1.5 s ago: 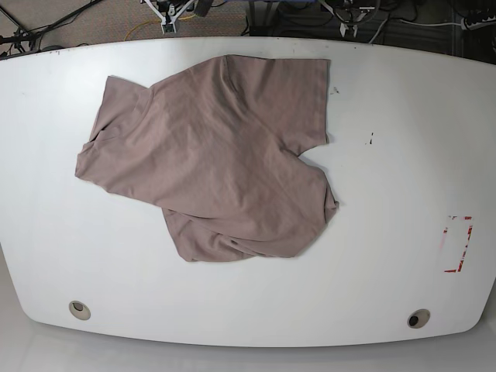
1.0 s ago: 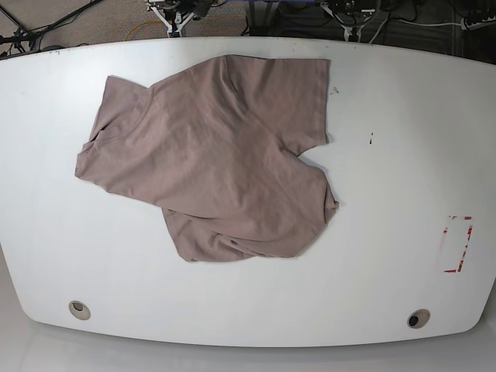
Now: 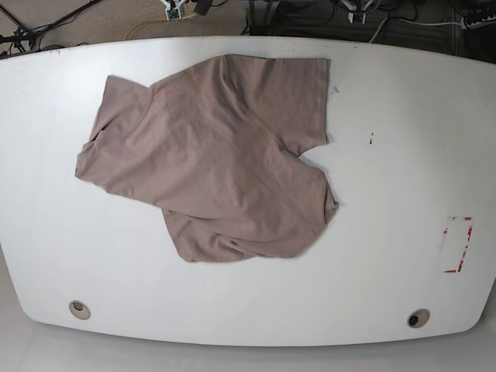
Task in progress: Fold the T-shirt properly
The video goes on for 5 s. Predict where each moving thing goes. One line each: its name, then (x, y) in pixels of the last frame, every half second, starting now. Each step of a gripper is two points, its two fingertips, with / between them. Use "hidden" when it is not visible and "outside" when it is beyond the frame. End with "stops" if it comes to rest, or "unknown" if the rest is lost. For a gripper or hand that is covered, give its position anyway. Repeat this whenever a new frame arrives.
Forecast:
robot's left gripper: (356, 1)/outside (377, 0)/outside (384, 2)/outside (418, 25)/(397, 20) (427, 53)/(405, 50) (433, 71)/(400, 69) (440, 114)/(405, 112) (443, 147)/(408, 146) (432, 153)/(396, 150) (434, 148)/(399, 146) (438, 148)/(402, 145)
robot's right gripper: (194, 1)/(186, 2) outside outside outside (150, 46)/(140, 46) (176, 85)/(165, 87) (169, 94)/(148, 94) (174, 81)/(154, 79) (179, 86)/(162, 82) (192, 100)/(176, 96) (186, 96)/(186, 96)

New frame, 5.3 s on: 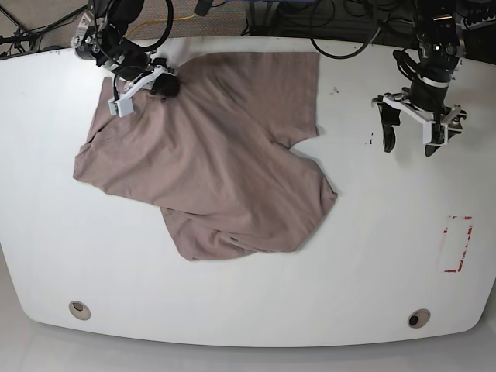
dusty pink T-shirt: (212, 153) (205, 150) (190, 168) (172, 183) (159, 193) (154, 195) (149, 198) (158, 203) (170, 221) (146, 255) (100, 275)
robot's left gripper: (428, 158)/(393, 155) (413, 172)/(378, 165) (373, 156)/(341, 138) (338, 144)/(309, 122) (313, 163)/(284, 144) (280, 178)/(253, 159) (257, 177)/(231, 160) (261, 171)/(259, 170) (330, 250)/(326, 248) (405, 364)/(401, 361) (390, 323)/(387, 320)
robot's right gripper: (170, 93)/(170, 93) (134, 129)/(133, 129) (116, 213)/(116, 213) (95, 257)/(94, 258) (64, 290)/(63, 291) (53, 292)/(52, 293) (55, 290)/(54, 291) (46, 283)/(45, 283) (42, 327)/(41, 327) outside outside

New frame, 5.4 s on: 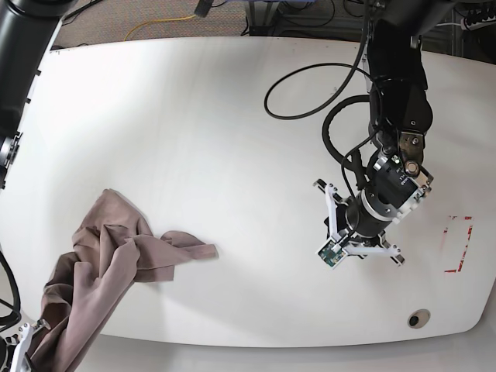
dusty pink T-shirt: (107, 275) (133, 274) (196, 271) (224, 266) (175, 277) (146, 279) (141, 271) (141, 271) (147, 270) stops
robot's left gripper: (334, 257)/(330, 254) (427, 253)/(422, 251) (453, 228)/(449, 227) (443, 228)/(439, 227) (389, 217)/(361, 202) (333, 216)/(306, 201) (296, 224)/(270, 214) (285, 241)/(260, 236) (281, 241)/(257, 240) (271, 240)/(246, 241) (268, 239)/(261, 240)

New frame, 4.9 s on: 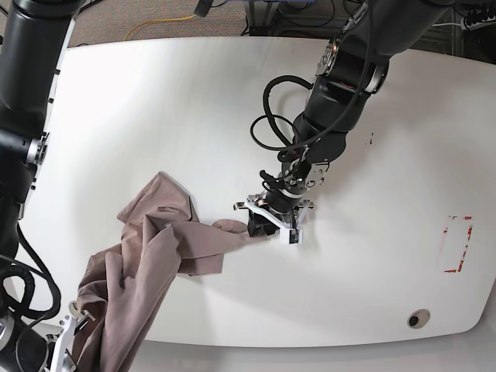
dusty pink T-shirt: (147, 269) (147, 269) (151, 267) (168, 262) (185, 254) (192, 247) (193, 246) (192, 246) (192, 246) (190, 250) (186, 258)
robot's left gripper: (267, 239)/(255, 240) (256, 236)/(255, 236) (246, 230)/(246, 230) (315, 213)/(314, 213) (349, 184)/(348, 184) (352, 168)/(333, 167) (336, 176)/(314, 170) (331, 182)/(309, 175) (322, 175)/(301, 165) (322, 171)/(321, 170) (365, 214)/(364, 213)

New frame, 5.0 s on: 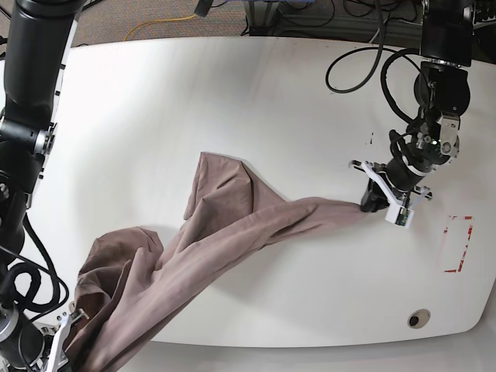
dusty pink T-shirt: (186, 259) (229, 278) (279, 318) (257, 301) (246, 246) (247, 211) (249, 184) (248, 177) (246, 172) (243, 168) (237, 157)
robot's left gripper: (369, 217)/(368, 217) (433, 290)/(432, 290) outside (481, 327)/(479, 327) (445, 240)/(444, 240) (431, 186)/(430, 185) (448, 141)/(446, 141) (455, 148)/(454, 147) (449, 182)/(448, 181) (437, 181)/(436, 180) (434, 179)/(433, 178)
robot's right gripper: outside outside outside (69, 369)/(68, 370) (83, 272)/(82, 273) (88, 198)/(88, 198) (101, 126)/(100, 126) (102, 125)/(101, 125) (118, 150)/(118, 150) (111, 127)/(104, 119) (119, 111)/(108, 107)

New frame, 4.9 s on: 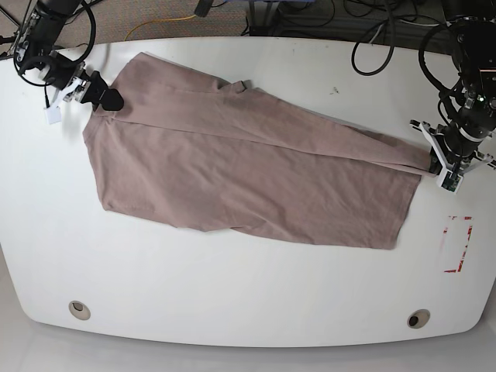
dusty pink T-shirt: (237, 157) (237, 157) (237, 157) (237, 157) (237, 157) (237, 157) (234, 150) (236, 143) (256, 134) (254, 141) (251, 150)
robot's left gripper: (434, 179)/(433, 178) (434, 180)/(433, 179) (434, 181)/(433, 181) (432, 179)/(431, 179) (432, 179)/(431, 179) (428, 178)/(427, 177) (427, 171)/(426, 171) (440, 163)/(439, 162) (472, 144)/(471, 143) (456, 176)/(455, 176) (427, 196)/(426, 195)
robot's right gripper: (115, 111)/(107, 105) (111, 112)/(98, 110) (128, 80)/(116, 78) (139, 64)/(126, 61) (148, 77)/(134, 74) (153, 65)/(152, 65) (147, 58)/(146, 58) (152, 40)/(152, 41) (147, 14)/(146, 15) (146, 39)/(145, 40) (136, 75)/(136, 75)

